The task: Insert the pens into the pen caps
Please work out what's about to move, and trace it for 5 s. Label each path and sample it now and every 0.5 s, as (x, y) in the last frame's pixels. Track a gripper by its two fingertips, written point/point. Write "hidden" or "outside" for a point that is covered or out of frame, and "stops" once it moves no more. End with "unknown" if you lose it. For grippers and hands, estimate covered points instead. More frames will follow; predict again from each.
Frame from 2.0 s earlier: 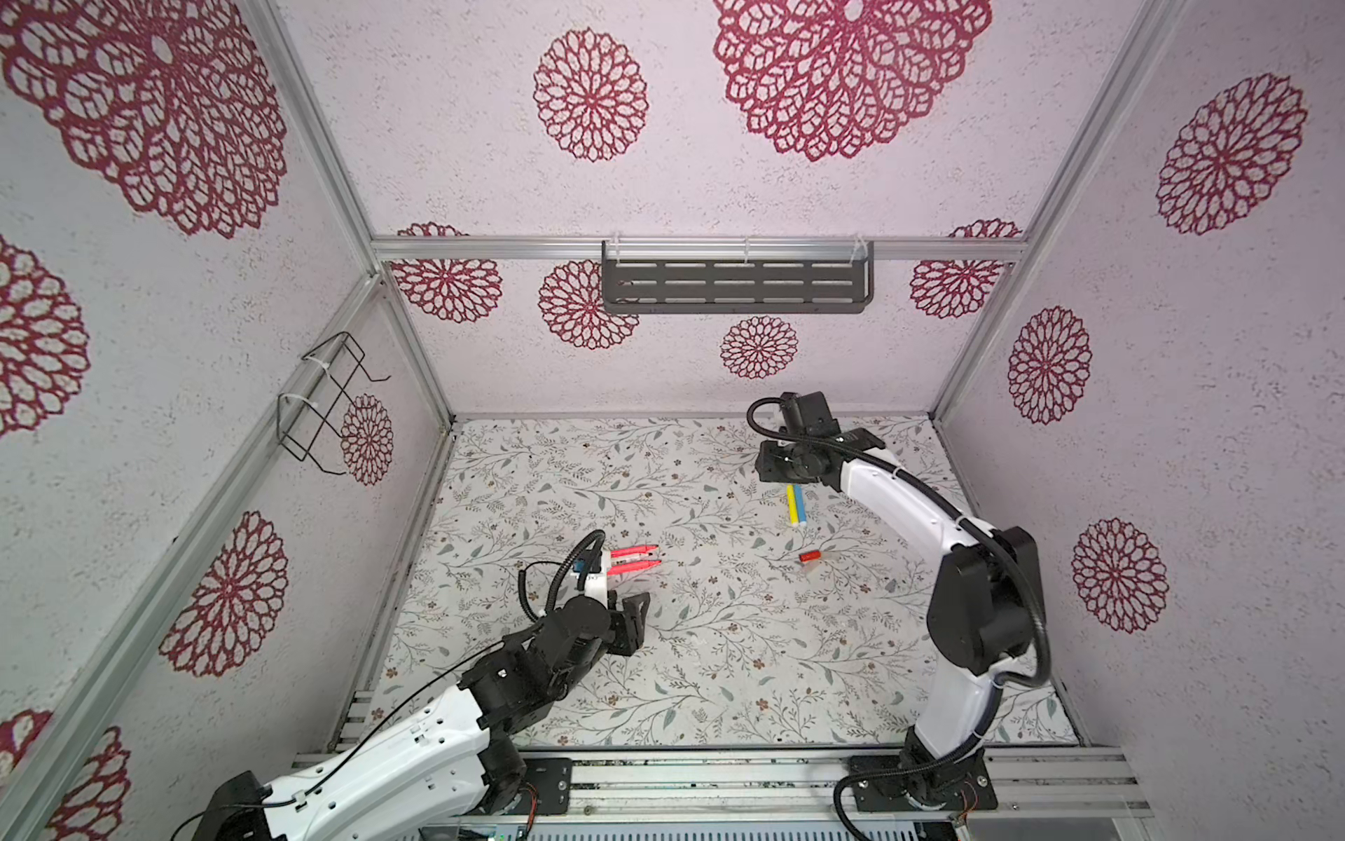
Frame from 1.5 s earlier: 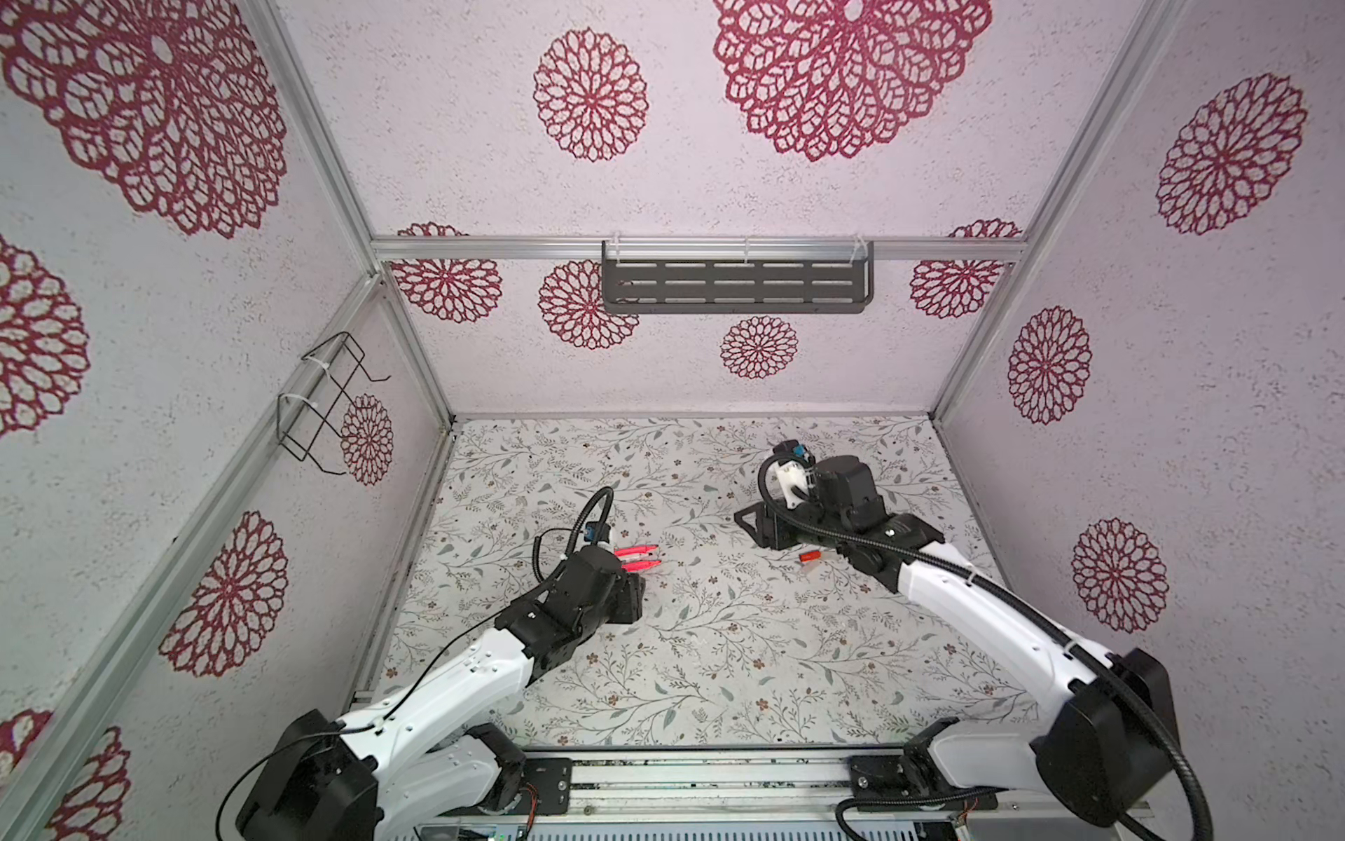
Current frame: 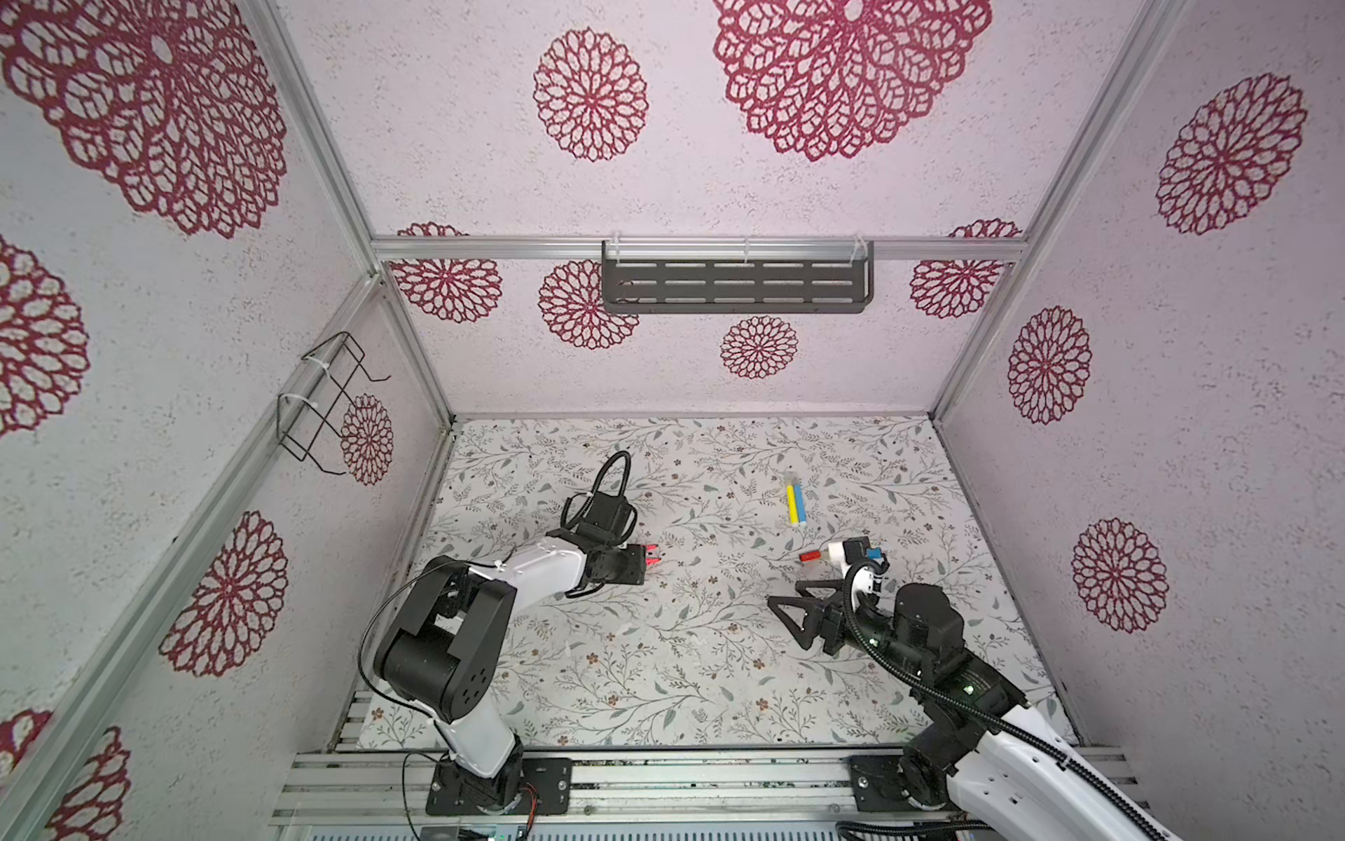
pink highlighter pen: (633, 566) (633, 566) (633, 566) (633, 566) (639, 582) (637, 595) (633, 597) (633, 597) (633, 599) (635, 603) (636, 619)
robot's left gripper: (617, 567)/(644, 568) (620, 562)/(646, 563) (621, 560)/(647, 561) (621, 563)/(647, 564) (627, 574)/(654, 577) (622, 585)/(649, 589) (612, 579)/(641, 582) (610, 583)/(638, 585) (606, 586)/(634, 587) (606, 600)/(634, 599) (615, 611)/(644, 610)

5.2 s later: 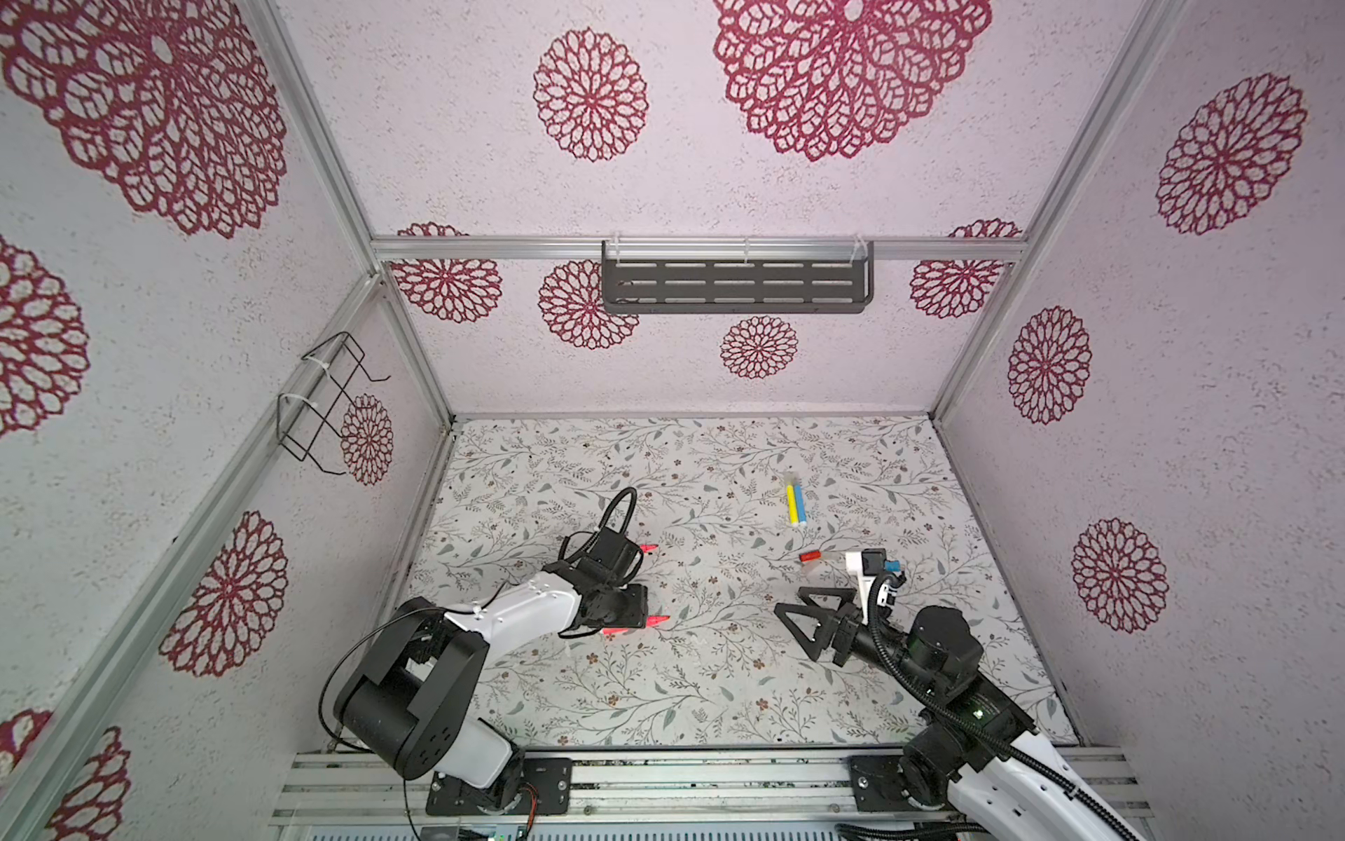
pink highlighter pen: (637, 624) (639, 637) (638, 640) (637, 642) (643, 648) hidden (678, 635) (687, 624) stops
robot's left gripper: (619, 614)/(647, 614) (628, 625)/(657, 628) (632, 633)/(661, 639) (637, 638)/(663, 644) (637, 652)/(658, 656) (651, 662)/(659, 664) (668, 656)/(676, 659) (684, 648)/(691, 650) (690, 648)/(697, 651) (689, 644)/(697, 647) (687, 635)/(703, 641)
robot's right gripper: (774, 608)/(796, 593) (775, 608)/(796, 592) (776, 609)/(797, 591) (777, 610)/(798, 592) (779, 608)/(799, 594) (777, 607)/(798, 595) (759, 619)/(782, 615) (709, 625)/(726, 618) (684, 612)/(695, 608) stops

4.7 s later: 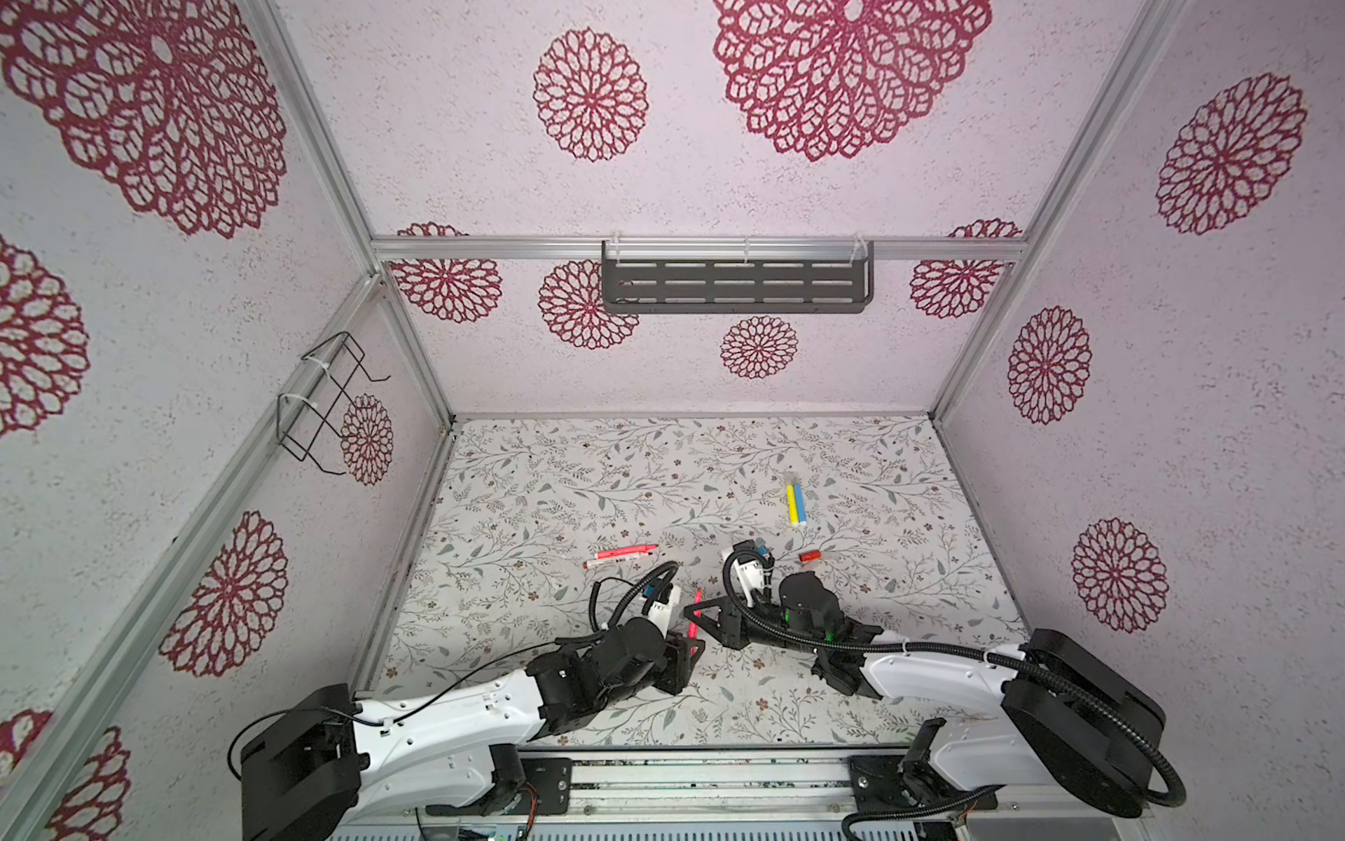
pink highlighter pen: (693, 618) (693, 616) (683, 616) (680, 619) (679, 620) (675, 620) (686, 619) (708, 617) (726, 616) stops
robot's left gripper: (683, 639)/(704, 647) (691, 632)/(698, 634) (685, 631)/(692, 633) (686, 634)/(693, 636) (683, 635)/(690, 638) (679, 634)/(686, 636) (671, 636)/(678, 639) (678, 638)/(685, 641) (733, 625)/(739, 628) stops
robot's right gripper: (685, 612)/(689, 611) (682, 611)/(686, 609) (752, 559)/(771, 563) (815, 566)/(831, 574) (804, 562)/(818, 568) (806, 560)/(820, 565) (812, 563)/(820, 565) (797, 553)/(804, 555) (734, 561)/(737, 560) stops

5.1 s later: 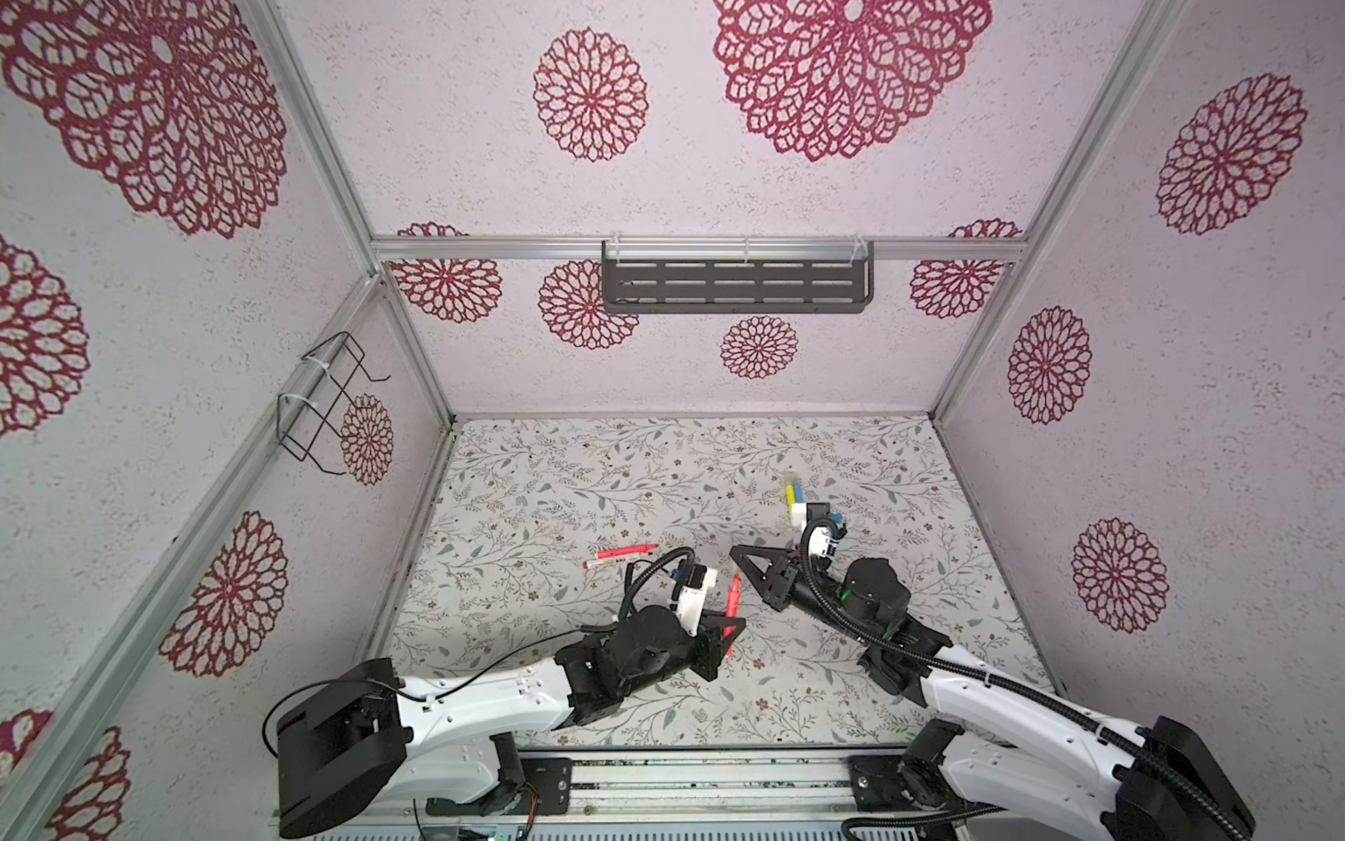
pink highlighter pen: (729, 612) (729, 619) (728, 620) (730, 618) (735, 616) (735, 616) (730, 616) (720, 627) (717, 632) (709, 589) (711, 587)
translucent pen cap: (731, 557) (731, 568) (730, 579) (732, 588) (735, 585) (735, 585) (734, 586) (724, 599) (721, 605) (710, 556) (711, 553)
robot's left gripper: (736, 620)/(743, 623) (734, 621)/(740, 625) (736, 618)/(742, 622) (738, 610)/(744, 614) (741, 613)/(747, 617) (741, 613)/(747, 617) (738, 611)/(744, 615) (726, 624)/(731, 628) (724, 628)/(729, 631) (714, 578)/(720, 581) (719, 588)/(725, 591)
robot's right gripper: (732, 551)/(735, 550) (730, 563)/(733, 561) (730, 570)/(732, 568) (735, 581)/(748, 568) (726, 539)/(741, 530) (721, 555)/(729, 549) (723, 569)/(727, 566) (717, 586)/(722, 585) (712, 591)/(717, 589) (733, 593)/(752, 581) (704, 575)/(717, 567)

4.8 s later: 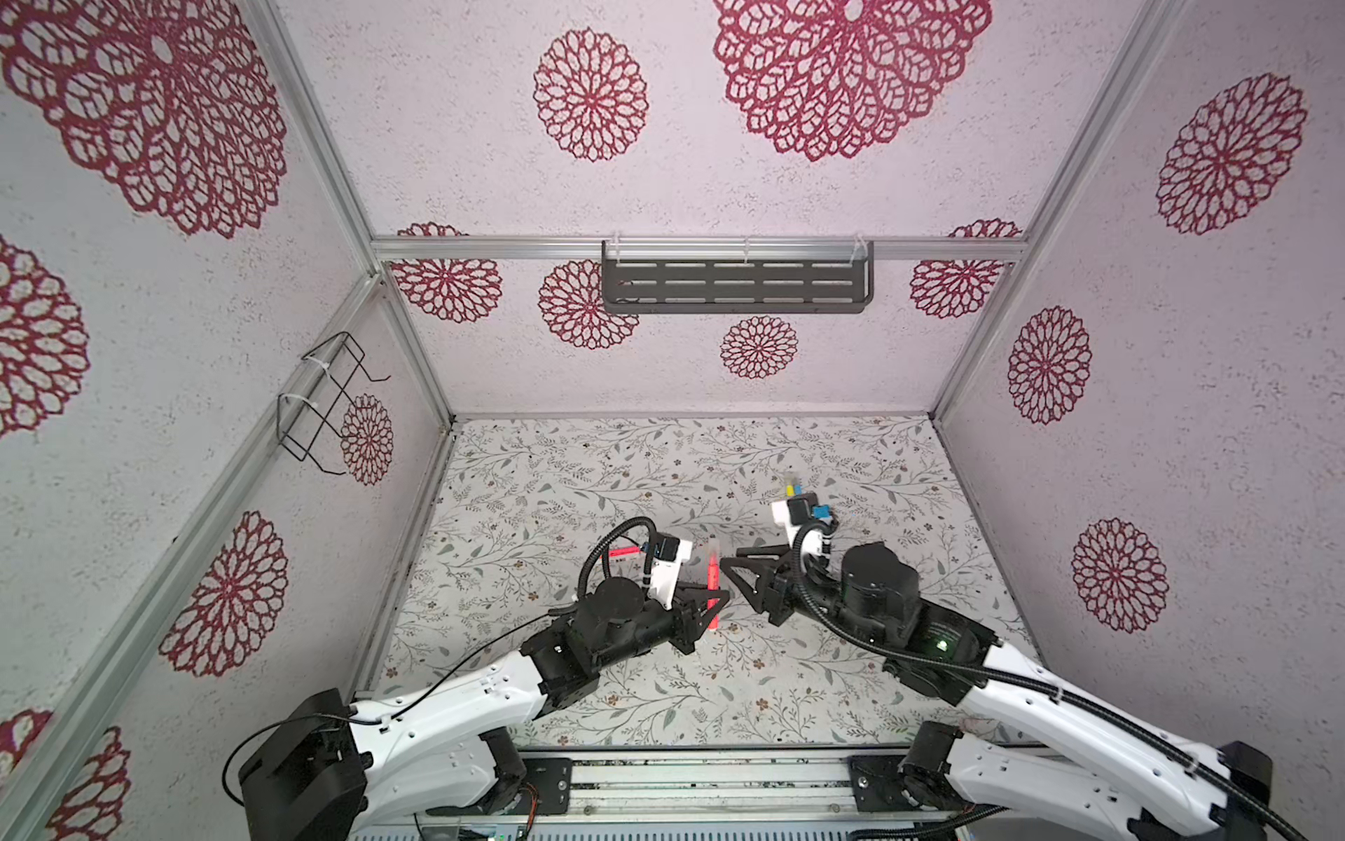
pink highlighter pen: (712, 589) (710, 585) (731, 570) (759, 511) (771, 513) (778, 513) stops
translucent pen cap: (712, 553) (708, 553) (731, 538) hidden hidden hidden hidden hidden hidden hidden (782, 492)
robot's left gripper: (720, 591)/(726, 594) (719, 589)/(725, 592) (691, 582)/(718, 590) (665, 594)/(694, 599) (650, 598)/(679, 602) (648, 598)/(678, 603) (644, 597)/(674, 602) stops
robot's right gripper: (721, 563)/(736, 554) (701, 576)/(712, 570) (727, 551)/(733, 549) (754, 488)/(761, 488) (768, 495)/(774, 494) (773, 490)/(789, 489) (753, 496)/(769, 495) (750, 507)/(766, 506) (763, 502)/(779, 501) (765, 501)/(781, 500) (751, 490)/(776, 489)

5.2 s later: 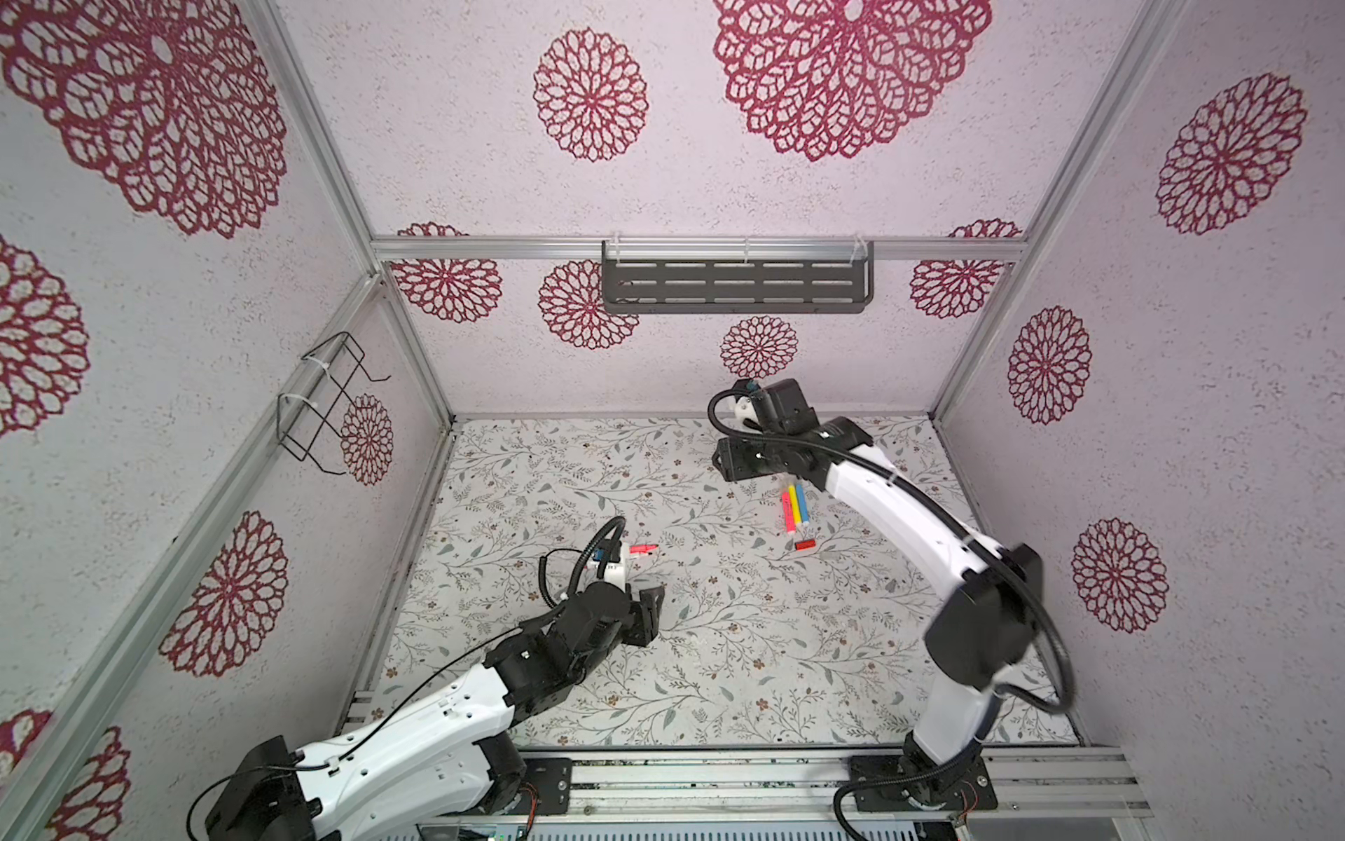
robot's left gripper: (630, 588)/(661, 591) (596, 573)/(626, 569) (596, 561)/(624, 556) (599, 557)/(626, 552) (602, 557)/(629, 552) (600, 565)/(627, 560) (598, 540)/(626, 536) (595, 549)/(622, 545) (597, 551)/(624, 547) (597, 554)/(624, 550) (604, 567)/(631, 564)
robot's right gripper: (717, 460)/(744, 455) (736, 594)/(759, 580) (745, 611)/(766, 600) stops

